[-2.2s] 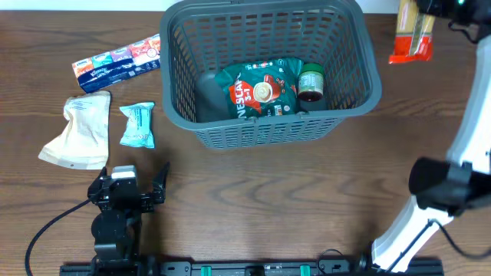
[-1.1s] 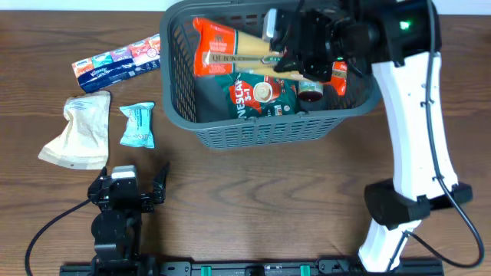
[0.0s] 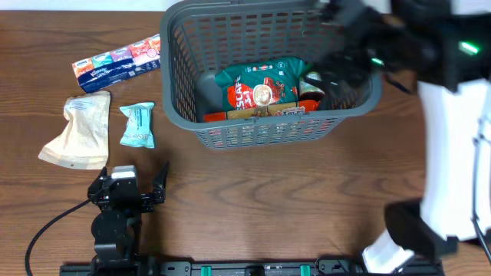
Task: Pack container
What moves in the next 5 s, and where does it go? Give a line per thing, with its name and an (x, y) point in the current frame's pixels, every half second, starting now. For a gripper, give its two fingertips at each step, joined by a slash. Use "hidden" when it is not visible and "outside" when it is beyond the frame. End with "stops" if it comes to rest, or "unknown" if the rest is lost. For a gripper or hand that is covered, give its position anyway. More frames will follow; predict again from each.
robot's left gripper: (107, 168)/(150, 165) (107, 168)/(150, 165) (107, 168)/(150, 165) (107, 168)/(150, 165) (107, 168)/(150, 165) (107, 168)/(150, 165) (107, 168)/(150, 165) (107, 168)/(150, 165) (107, 168)/(150, 165) (107, 160)/(148, 152) (87, 125)/(128, 113)
robot's right gripper: (310, 76)/(346, 44) (387, 102)/(443, 86) (400, 123)/(462, 110) (398, 124)/(457, 110) (373, 149)/(426, 121) (376, 163)/(432, 134) stops

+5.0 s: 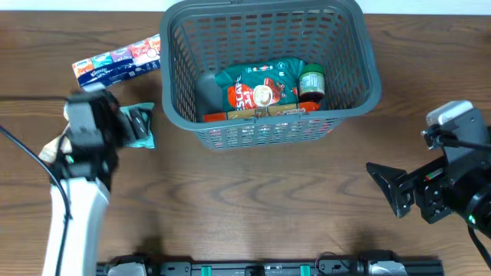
small light teal packet: (137, 125) (137, 125) (137, 125) (137, 125) (137, 125) (138, 125) (139, 124) (139, 124) (125, 112) (93, 83) (89, 69)
robot's left gripper: (87, 125)/(128, 113) (61, 104)/(98, 86) (69, 103)/(104, 85) (80, 102)/(120, 92) (95, 121)/(134, 114) (115, 131)/(151, 124) (128, 130)/(143, 127) (135, 129)/(136, 129) (120, 118)/(120, 117) (83, 93)/(84, 93) (80, 78)/(81, 78)

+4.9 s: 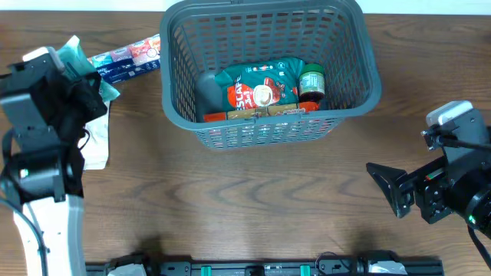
small light teal packet: (85, 72) (102, 58) (176, 44) (202, 81) (216, 101) stops
robot's left gripper: (79, 82)/(80, 81) (102, 62)/(103, 62) (179, 41)/(180, 41) (186, 34)/(223, 54) (123, 36)/(166, 38) (62, 68)/(104, 43) (39, 52)/(83, 28) (62, 65)/(98, 44) (59, 38)/(101, 33) (62, 12)/(103, 28) (89, 38)/(122, 55)

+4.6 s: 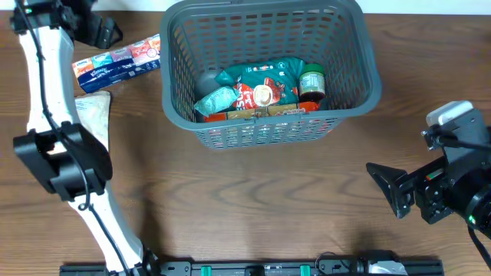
Kleenex tissue multipack: (120, 63) (120, 63) (121, 63) (122, 61) (125, 57) (105, 15) (73, 9) (203, 33) (260, 81) (270, 90) (270, 90)
robot's left gripper: (68, 17)/(107, 35) (93, 41)/(125, 57) (110, 51)/(139, 68) (118, 55)/(133, 64) (125, 57)/(127, 58) (94, 12)/(96, 13) outside (198, 2)/(202, 3) (150, 12)/(200, 12) (34, 60)/(88, 37) outside/(38, 69)

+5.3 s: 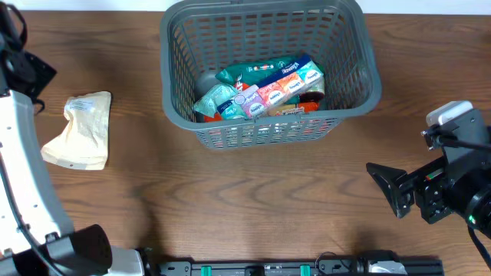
cream paper pouch: (80, 133) (80, 133) (80, 133) (80, 133) (81, 131) (78, 121) (77, 82) (146, 43) (214, 51) (228, 75) (228, 80)
robot's left gripper: outside/(29, 83) (32, 110)/(78, 98) (44, 124)/(85, 120) (61, 128)/(98, 126) (75, 131)/(99, 129) (86, 127)/(87, 127) (48, 52)/(48, 52) outside (207, 25)/(220, 28) (185, 32)/(228, 44) (70, 58)/(124, 52)

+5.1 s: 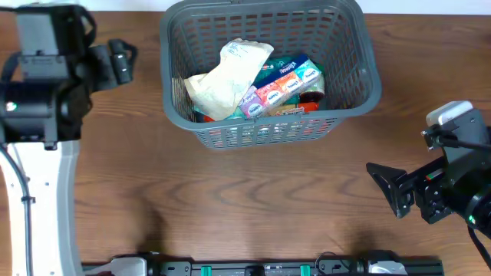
robot's left gripper: (57, 65)/(112, 56) (51, 69)/(107, 59) (51, 73)/(106, 64) (35, 119)/(91, 102) (60, 189)/(104, 166) (84, 196)/(120, 174) (87, 192)/(123, 171) stops
robot's right gripper: (375, 164)/(431, 135) (375, 164)/(431, 135) (375, 164)/(431, 135) (375, 164)/(431, 135) (375, 164)/(431, 135) (375, 164)/(431, 135) (375, 164)/(431, 135) (375, 164)/(431, 135) (375, 164)/(431, 135) (375, 164)/(431, 135) (363, 157)/(415, 130)

